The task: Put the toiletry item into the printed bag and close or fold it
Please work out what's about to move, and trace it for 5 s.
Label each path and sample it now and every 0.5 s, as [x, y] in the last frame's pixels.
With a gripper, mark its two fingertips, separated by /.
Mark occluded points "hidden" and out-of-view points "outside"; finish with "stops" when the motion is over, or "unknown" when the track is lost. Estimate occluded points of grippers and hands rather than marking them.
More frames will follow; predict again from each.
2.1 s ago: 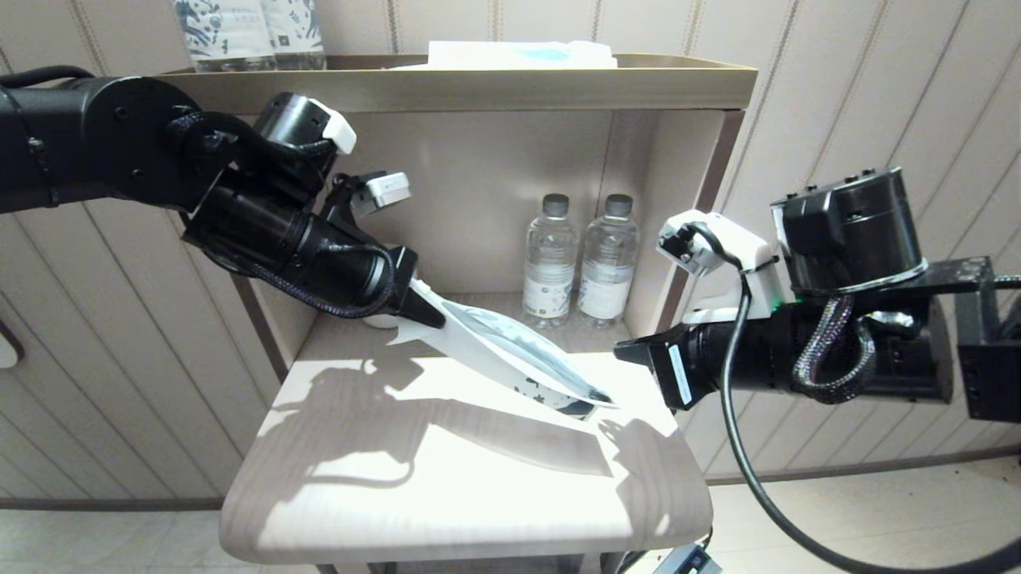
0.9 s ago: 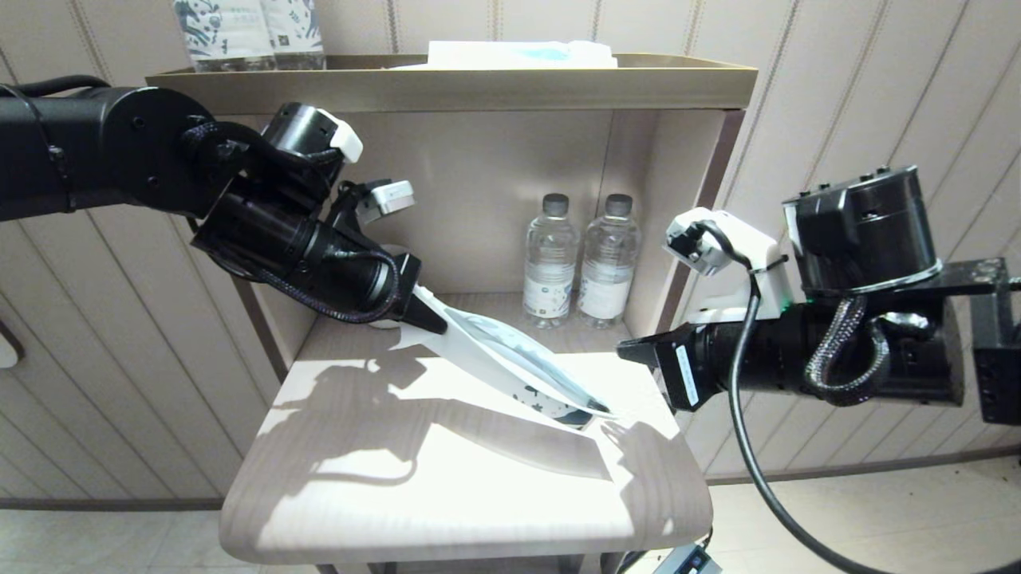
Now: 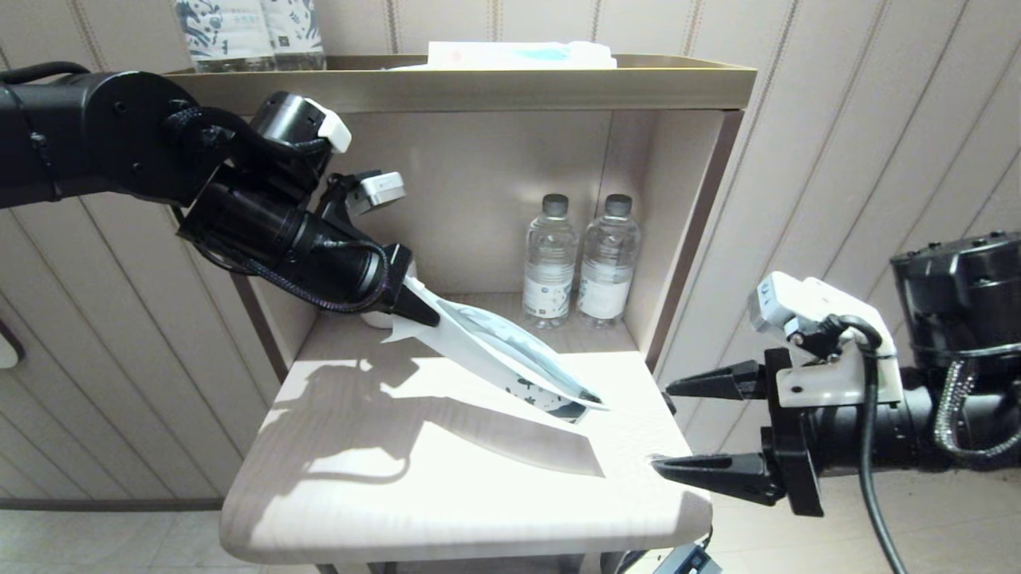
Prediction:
white leaf-printed zip bag: [495, 356] [496, 360] [498, 362] [495, 365] [495, 362] [499, 362] [503, 379] [507, 375] [513, 366] [519, 372] [522, 388]
robot's left gripper: [435, 319]/[436, 318] [436, 322]/[438, 322] [437, 324]/[438, 324] [438, 326]/[439, 326] [440, 327]/[441, 327] [442, 335]/[444, 335] [441, 360]/[444, 361] [437, 367]/[459, 386] [449, 337]/[464, 382] [443, 322]/[448, 391] [434, 316]/[432, 389]
robot's right gripper: [653, 470]/[668, 392] [608, 491]/[626, 403] [559, 461]/[587, 384] [526, 444]/[559, 372] [535, 428]/[553, 389] [550, 409]/[555, 399] [560, 421]/[564, 410] [561, 420]/[566, 409] [569, 432]/[573, 421] [603, 418]/[604, 406] [599, 437]/[600, 424]

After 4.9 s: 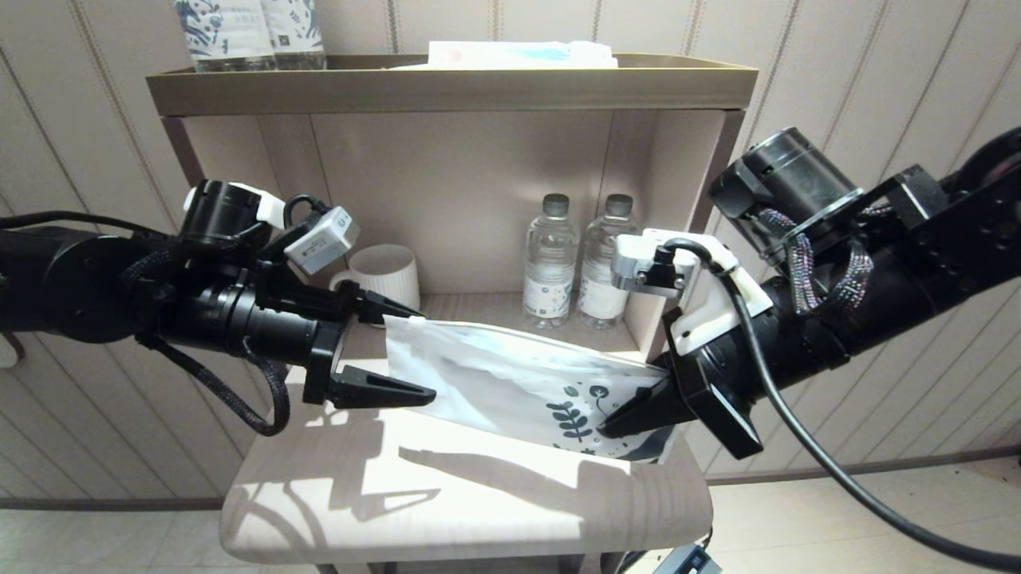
white leaf-printed zip bag: [523, 389] [519, 384] [518, 387] [523, 398] [528, 402] [530, 400] [530, 397] [530, 394] [532, 395] [536, 397] [542, 407]
robot's left gripper: [433, 322]/[433, 394] [457, 323]/[452, 404] [466, 336]/[462, 418] [464, 334]/[461, 413] [463, 334]/[460, 413] [462, 338]/[458, 417] [462, 337]/[459, 417] [463, 342]/[460, 399] [463, 367]/[463, 369] stops
robot's right gripper: [602, 436]/[602, 423] [590, 435]/[591, 422] [588, 432]/[588, 419] [605, 447]/[604, 433] [614, 455]/[614, 440] [618, 453]/[617, 438] [617, 450]/[617, 434] [615, 446]/[614, 431] [616, 446]/[615, 431] [614, 448]/[614, 433] [606, 455]/[606, 398]

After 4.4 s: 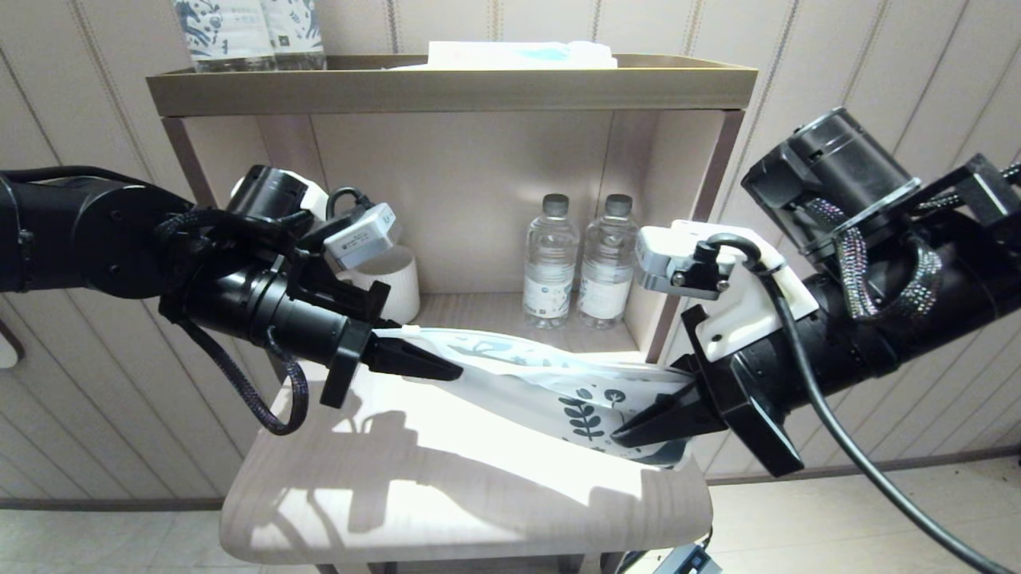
white leaf-printed zip bag: [534, 395] [541, 405] [548, 415] [553, 427] [555, 447] [543, 463] [535, 467] [537, 463] [536, 463] [536, 463] [547, 456]
robot's left gripper: [461, 369]/[461, 370] [460, 371]/[460, 373] [466, 386]/[466, 387] [474, 390]/[474, 392] [479, 386]/[479, 387] stops
robot's right gripper: [615, 446]/[614, 431] [610, 458]/[609, 411] [590, 437]/[599, 353] [506, 443]/[528, 333] [447, 430]/[482, 312] [412, 414]/[457, 303] [410, 413]/[453, 310] [424, 374]/[436, 348] [429, 364]/[432, 357] [448, 376]/[450, 369] [467, 385]/[470, 378]

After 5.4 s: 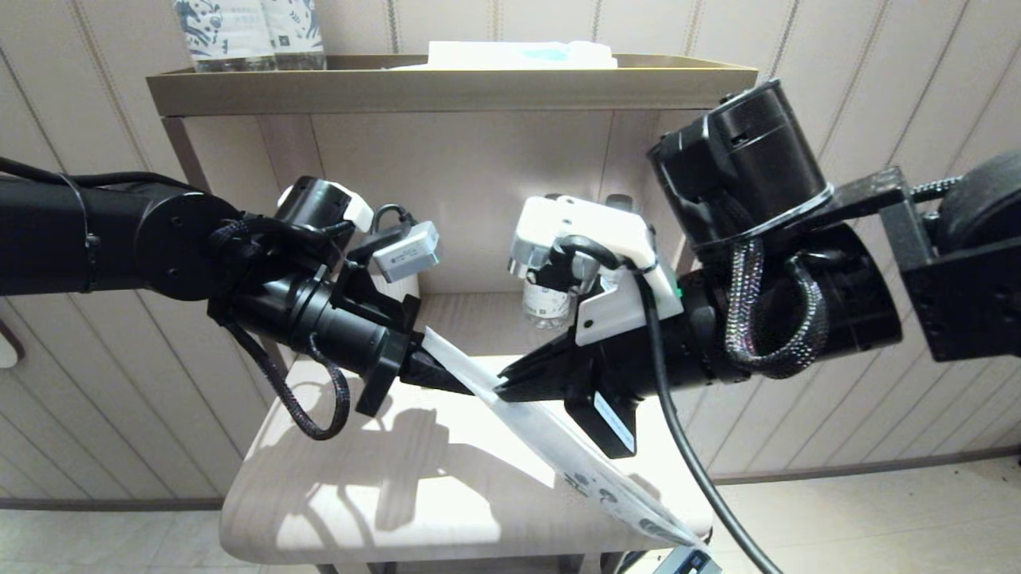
white leaf-printed zip bag: [558, 450] [563, 438] [567, 427] [570, 419] [568, 420] [543, 409] [506, 381] [514, 321] [517, 320] [517, 333] [517, 332]
robot's left gripper: [484, 382]/[484, 383] [485, 379]/[485, 380] [488, 378]/[488, 379] [489, 378]/[489, 380] [488, 377]/[488, 379] [483, 376]/[483, 377] [456, 350]/[456, 351] [460, 299]/[461, 299] [452, 302]/[468, 308] [432, 295]/[462, 309] [368, 358]/[379, 372]
robot's right gripper: [496, 397]/[498, 391] [576, 411]/[577, 404] [680, 448]/[680, 441] [722, 468]/[722, 461] [710, 480]/[713, 450] [689, 492]/[701, 406] [717, 467]/[732, 385] [743, 438]/[744, 434] [740, 446]/[740, 442] [742, 458]/[743, 454] [790, 469]/[791, 464]

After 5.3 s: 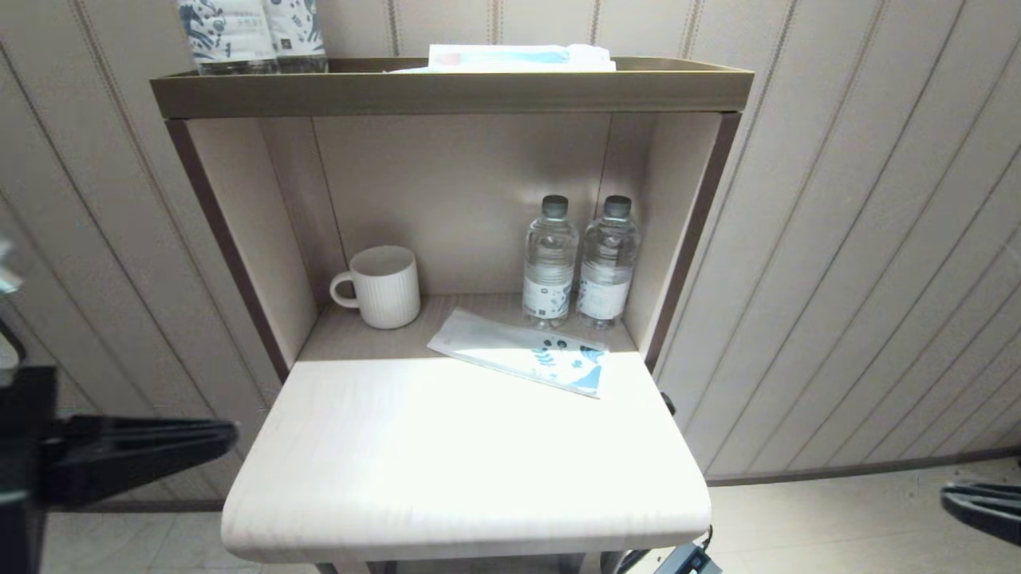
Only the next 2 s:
robot's left gripper: [234, 431]/[235, 433] outside outside outside outside
robot's right gripper: [942, 505]/[942, 500] outside outside outside outside

